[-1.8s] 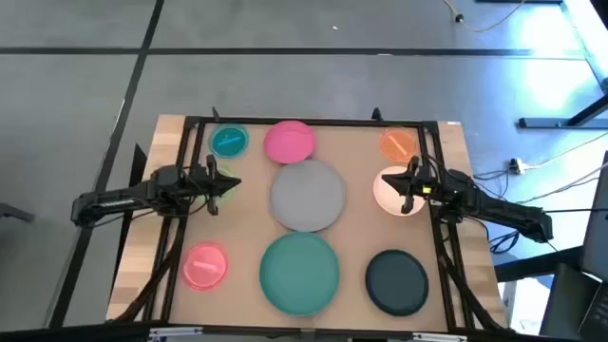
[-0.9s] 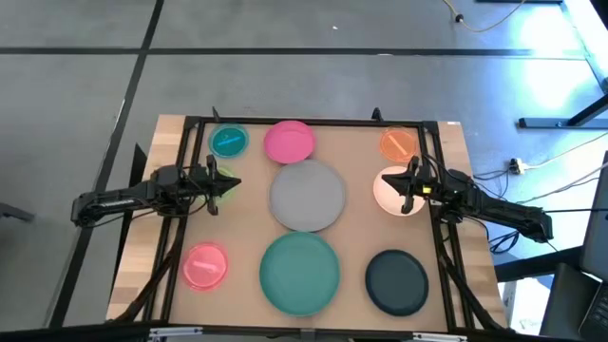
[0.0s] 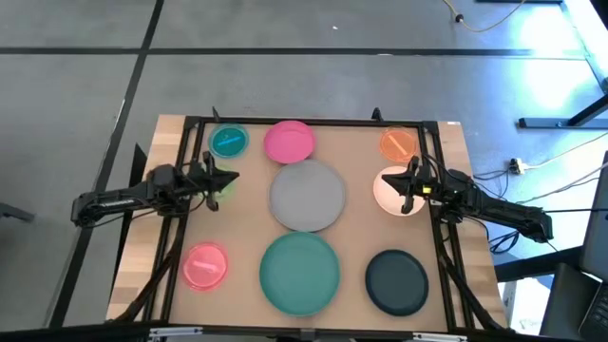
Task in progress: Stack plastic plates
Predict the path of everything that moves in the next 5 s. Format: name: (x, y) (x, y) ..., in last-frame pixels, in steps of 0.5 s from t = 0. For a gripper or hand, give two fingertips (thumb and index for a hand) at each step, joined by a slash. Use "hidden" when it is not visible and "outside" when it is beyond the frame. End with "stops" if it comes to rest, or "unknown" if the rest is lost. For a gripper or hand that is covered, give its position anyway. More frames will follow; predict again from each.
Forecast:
large teal plate: (299, 274) (299, 274) (299, 274) (299, 274) (299, 274) (299, 274) (299, 274) (299, 274) (299, 274) (299, 274) (286, 280)
robot's left gripper: (239, 175)/(239, 175) (237, 174)/(237, 174) (239, 175)/(239, 175) (255, 187)/(255, 187) (282, 202)/(282, 202) (299, 213)/(299, 214) (279, 226)/(280, 232) (274, 233)/(276, 239) (275, 239)/(278, 244) stops
robot's right gripper: (382, 177)/(382, 177) (383, 176)/(383, 176) (386, 170)/(386, 170) (391, 167)/(392, 167) (392, 167)/(392, 166) (390, 173)/(390, 173) (385, 177)/(385, 177) stops

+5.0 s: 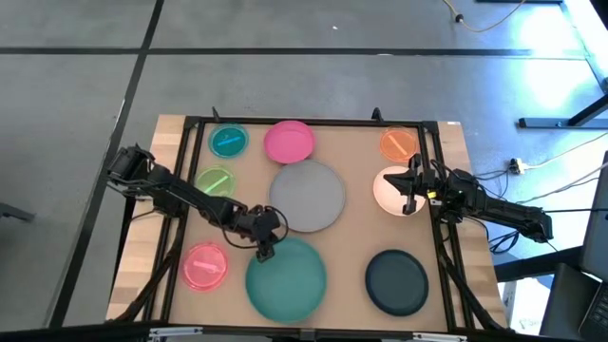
large teal plate: (286, 280) (304, 252) (318, 222) (314, 194) (308, 199) stops
robot's left gripper: (277, 239)/(278, 240) (280, 237)/(280, 237) (301, 178)/(301, 179) (293, 162)/(293, 162) (290, 169)/(291, 170) (297, 169)/(299, 173) (318, 202)/(318, 208) (312, 209)/(311, 215) (306, 198)/(306, 204) stops
robot's right gripper: (384, 177)/(384, 176) (384, 177)/(384, 176) (384, 176)/(384, 176) (384, 175)/(384, 175) (384, 175)/(384, 175) (385, 176)/(385, 176) (380, 186)/(380, 182) (371, 205)/(370, 197) (372, 228)/(369, 220) (378, 250)/(376, 243) (379, 254)/(376, 247)

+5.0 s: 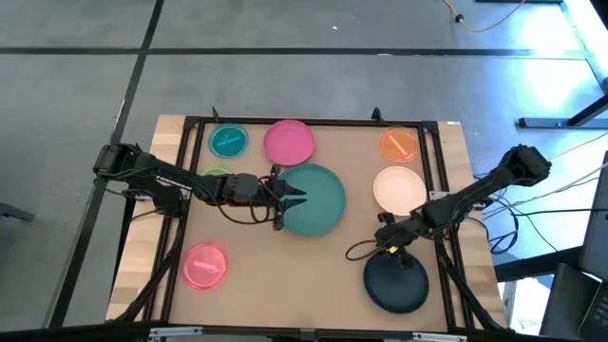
dark navy plate: (396, 280) (392, 280) (374, 268) (347, 242) (329, 219) (314, 198) (312, 198) stops
robot's left gripper: (306, 194)/(306, 199) (306, 194)/(307, 199) (306, 194)/(307, 199) (306, 194)/(307, 199) (308, 192)/(308, 198) (308, 193)/(308, 199) (308, 194)/(308, 199) (306, 189)/(307, 195) (288, 174)/(291, 179) (283, 161)/(285, 166) (273, 161)/(273, 165)
robot's right gripper: (379, 254)/(376, 247) (377, 251)/(377, 251) (365, 238)/(365, 238) (344, 211)/(344, 211) (338, 174)/(338, 174) (327, 171)/(327, 171) (325, 172)/(326, 170) (324, 174)/(326, 167) (328, 177)/(330, 169) stops

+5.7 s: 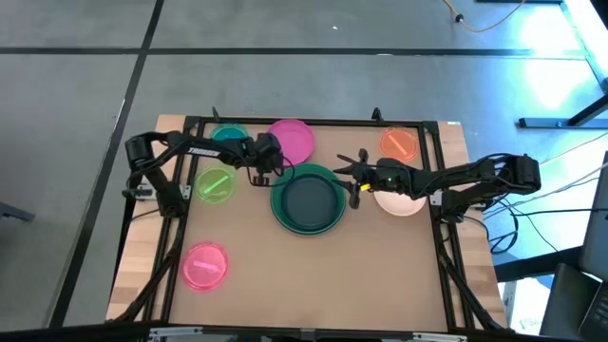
magenta plate: (289, 143) (289, 143) (281, 142) (295, 150) (310, 180) (313, 191) stops
pale pink plate: (399, 191) (399, 191) (399, 191) (399, 191) (399, 191) (399, 191) (399, 191) (399, 191) (398, 190) (391, 186) (379, 183)
hand of person in green shirt on the right: outside outside outside outside (204, 17)/(198, 18) (307, 29)/(300, 34) (399, 58)/(392, 65) (530, 106)/(523, 111) (576, 140)/(570, 143) outside outside
hand of person in pink shirt on the right: outside outside outside outside outside outside outside outside outside (100, 201)/(102, 211) (144, 133)/(142, 143)
robot's left gripper: (274, 160)/(274, 164) (277, 162)/(277, 165) (277, 163)/(277, 164) (289, 174)/(289, 175) (301, 208)/(301, 209) (302, 213)/(301, 214) (301, 213)/(300, 220) (299, 228)/(298, 235) stops
robot's right gripper: (331, 179)/(333, 172) (331, 179)/(333, 172) (331, 179)/(333, 172) (329, 184)/(329, 176) (340, 197)/(339, 188) (347, 207)/(345, 199) (356, 210)/(355, 202) (373, 212)/(374, 205) (381, 210)/(384, 204) (380, 211)/(381, 209) (373, 206)/(373, 206)

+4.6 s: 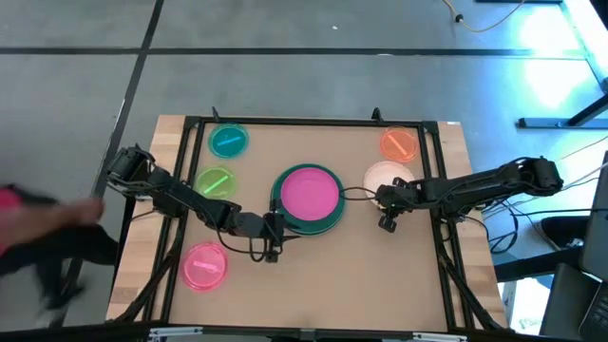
pale pink plate: (389, 185) (376, 182) (351, 173) (333, 179) (314, 184) (311, 193) stops
small translucent lime plate: (216, 184) (216, 184) (216, 184) (216, 184) (216, 184) (216, 184) (216, 184) (216, 183) (216, 182) (217, 181) (242, 180)
hand of person in pink shirt on the right: (100, 201)/(102, 211) (155, 116)/(152, 126) (219, 85)/(214, 95) (301, 61)/(295, 69) (383, 37)/(376, 44) (457, 48)/(448, 54) (532, 46)/(523, 53) (535, 37)/(526, 44) (537, 29)/(529, 34) (540, 21)/(532, 25) (570, 22)/(562, 24)
robot's left gripper: (301, 229)/(300, 236) (301, 229)/(300, 236) (301, 229)/(300, 236) (301, 229)/(300, 236) (302, 224)/(302, 232) (282, 220)/(282, 230) (242, 209)/(245, 218) (227, 196)/(233, 204) (221, 192)/(225, 196) (223, 195)/(223, 195) (243, 197)/(243, 197)
robot's right gripper: (379, 209)/(379, 208) (370, 204)/(370, 204) (351, 196)/(351, 196) (325, 205)/(325, 204) (318, 209)/(318, 207) (327, 219)/(325, 208) (331, 224)/(330, 213) (332, 223)/(331, 211) (332, 223)/(331, 211) (333, 220)/(333, 209) (339, 217)/(338, 205)

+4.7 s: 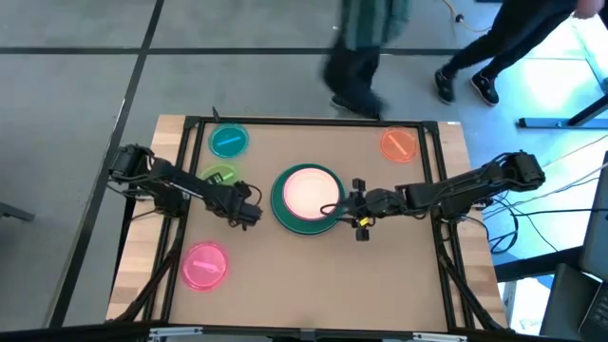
small translucent lime plate: (220, 180) (257, 180) (308, 202) (311, 195) stops
small translucent teal plate: (228, 141) (228, 141) (228, 141) (228, 141) (228, 141) (228, 141) (228, 141) (228, 140) (232, 140) (248, 146) (294, 169)
hand of person in pink shirt on the right: (585, 15)/(578, 17) (561, 27)/(552, 28) (562, 27)/(554, 28) (566, 28)/(558, 31) (550, 20)/(542, 22) outside outside (406, 25)/(403, 32) (276, 36)/(275, 45) (211, 75)/(213, 84) (61, 97)/(59, 105)
hand of person in pink shirt on the left: outside outside outside outside outside outside outside (390, 9)/(393, 13) outside (176, 8)/(180, 12) outside
robot's left gripper: (226, 195)/(226, 195) (257, 200)/(257, 200) (295, 222)/(295, 222) (301, 209)/(300, 212) (292, 218)/(291, 225) (282, 180)/(282, 187) (245, 159)/(248, 164) (235, 153)/(239, 158) (235, 156)/(236, 157) (250, 161)/(250, 161) (288, 185)/(288, 185)
robot's right gripper: (336, 218)/(335, 206) (339, 217)/(339, 205) (341, 218)/(340, 206) (341, 216)/(340, 205) (340, 216)/(340, 205) (341, 216)/(341, 205) (340, 213)/(340, 201) (340, 212)/(340, 200) (340, 212)/(341, 200) (340, 212)/(341, 200) (350, 213)/(350, 202)

